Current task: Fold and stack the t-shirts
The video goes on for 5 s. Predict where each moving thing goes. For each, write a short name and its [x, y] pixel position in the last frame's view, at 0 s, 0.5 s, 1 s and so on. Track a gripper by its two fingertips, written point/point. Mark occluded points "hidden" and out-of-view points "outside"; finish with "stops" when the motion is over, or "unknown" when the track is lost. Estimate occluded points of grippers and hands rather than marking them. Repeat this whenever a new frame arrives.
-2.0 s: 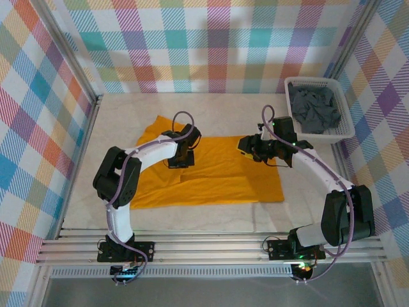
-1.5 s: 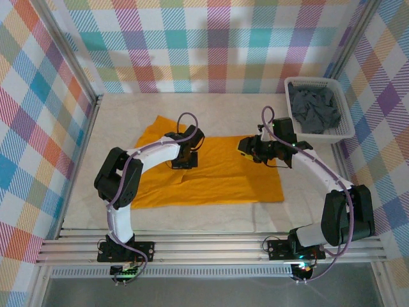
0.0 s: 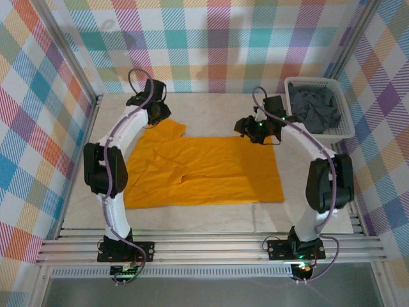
orange t-shirt: [200, 168] [200, 168] [200, 168] [200, 168] [200, 168] [200, 168] [200, 168] [201, 171] [202, 175] [204, 180] [203, 182]
robot's left gripper: [158, 118]/[164, 114] [153, 114]/[159, 110] [155, 117]/[161, 115] [157, 118]/[157, 117] [164, 110]/[164, 110] [164, 113]/[164, 113] [163, 110]/[163, 110] [162, 111]/[162, 111] [154, 119]/[154, 119] [136, 157]/[137, 157] [133, 190]/[134, 190]
robot's right gripper: [235, 130]/[241, 135] [238, 120]/[244, 126] [240, 121]/[246, 126] [249, 123]/[257, 128] [265, 128]/[273, 132] [267, 131]/[274, 134] [268, 133]/[271, 134] [269, 135]/[270, 135] [270, 131]/[270, 131] [274, 148]/[275, 148] [277, 169]/[278, 169]

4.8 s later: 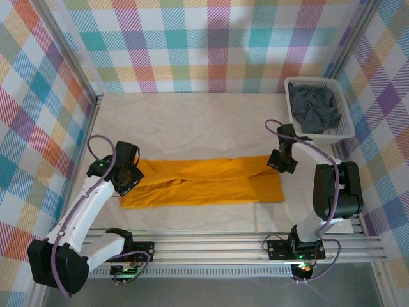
orange t-shirt: [203, 182] [203, 182] [202, 182] [202, 183] [201, 183] [201, 183] [201, 177] [200, 167] stops
robot's left gripper: [133, 182]/[133, 182] [135, 189]/[135, 189] [139, 189]/[139, 189] [140, 191]/[141, 191] [152, 197]/[152, 197] [133, 181]/[139, 176] [134, 173]/[137, 171] [132, 156]/[139, 150] [160, 160]/[168, 156] [166, 164]/[172, 161] [179, 174]/[184, 172]
robot's right gripper: [276, 168]/[277, 168] [279, 167]/[280, 167] [281, 173]/[281, 173] [279, 166]/[285, 169] [269, 168]/[274, 171] [261, 166]/[266, 168] [256, 162]/[261, 164] [251, 146]/[260, 149] [219, 145]/[226, 149] stops

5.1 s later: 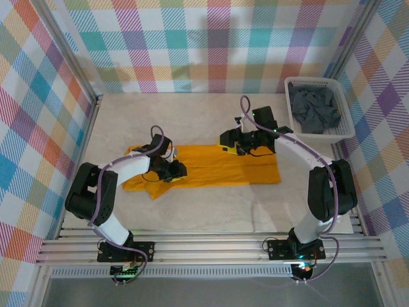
robot's left gripper: [180, 178]/[186, 175] [171, 174]/[178, 171] [150, 195]/[157, 189] [150, 201]/[154, 198] [150, 194]/[155, 190] [152, 191]/[154, 190] [146, 180]/[147, 180] [140, 178]/[141, 178] [130, 177]/[136, 174] [142, 169]/[146, 166] [151, 161]/[152, 161]
robot's right gripper: [217, 144]/[223, 149] [217, 145]/[223, 149] [215, 154]/[221, 158] [215, 153]/[221, 158] [215, 153]/[220, 157] [214, 152]/[220, 156] [214, 152]/[220, 156] [214, 152]/[220, 156] [218, 154]/[224, 158] [247, 148]/[252, 150] [257, 159]/[262, 159]

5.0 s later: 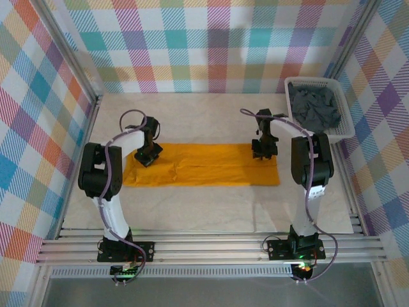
orange t-shirt: [201, 165] [210, 163] [215, 162] [216, 161] [216, 162] [216, 162] [216, 160] [216, 146] [217, 138] stops
robot's left gripper: [151, 162]/[152, 161] [176, 124]/[177, 123] [218, 112]/[222, 108] [198, 103]/[206, 98] [176, 210]/[185, 206] [189, 216]/[195, 213] [192, 218]/[193, 218] [197, 174]/[198, 174] [198, 141]/[198, 141] [187, 152]/[196, 144] [193, 172]/[200, 161]
robot's right gripper: [257, 159]/[262, 159] [245, 190]/[251, 191] [213, 198]/[220, 201] [228, 192]/[238, 196] [233, 214]/[242, 218] [234, 218]/[238, 220] [236, 221]/[236, 221] [235, 179]/[236, 179] [235, 143]/[235, 143] [236, 137]/[244, 144] [236, 169]/[243, 178]

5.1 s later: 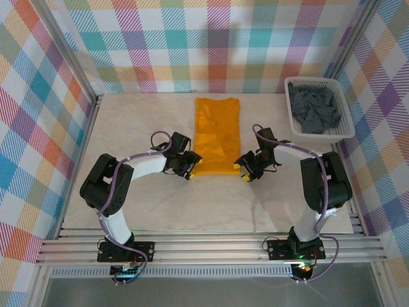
orange t-shirt: [217, 137] [215, 139] [216, 143] [218, 148] [219, 157] [219, 153] [220, 151] [208, 144] [197, 137] [185, 130] [139, 116]
robot's left gripper: [194, 173]/[200, 163] [189, 180]/[197, 169] [196, 176]/[196, 176] [192, 190]/[192, 190] [191, 174]/[191, 174] [201, 128]/[201, 128] [195, 138]/[203, 131] [224, 185]/[233, 172] [235, 174]/[238, 168] [196, 148]/[196, 147] [150, 124]/[150, 123]
robot's right gripper: [235, 168]/[242, 176] [233, 169]/[237, 175] [235, 172]/[235, 173] [237, 184]/[237, 184] [241, 175]/[242, 175] [243, 145]/[244, 146] [247, 126]/[253, 134] [249, 151]/[256, 160] [251, 158]/[258, 166] [250, 157]/[256, 165] [248, 153]/[254, 161]

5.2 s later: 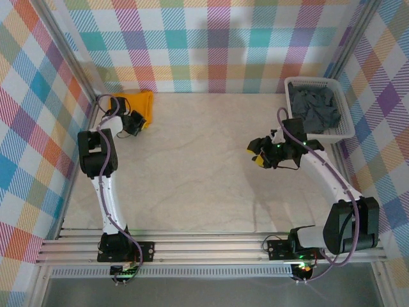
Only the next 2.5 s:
robot's left gripper: [145, 124]/[146, 124] [136, 129]/[147, 113] [145, 143]/[165, 129] [116, 173]/[140, 167] [121, 156]/[143, 151] [125, 150]/[146, 146]
robot's right gripper: [247, 150]/[253, 158] [246, 131]/[253, 141] [251, 117]/[264, 129] [278, 163]/[301, 168] [280, 152]/[302, 156] [272, 146]/[294, 147]

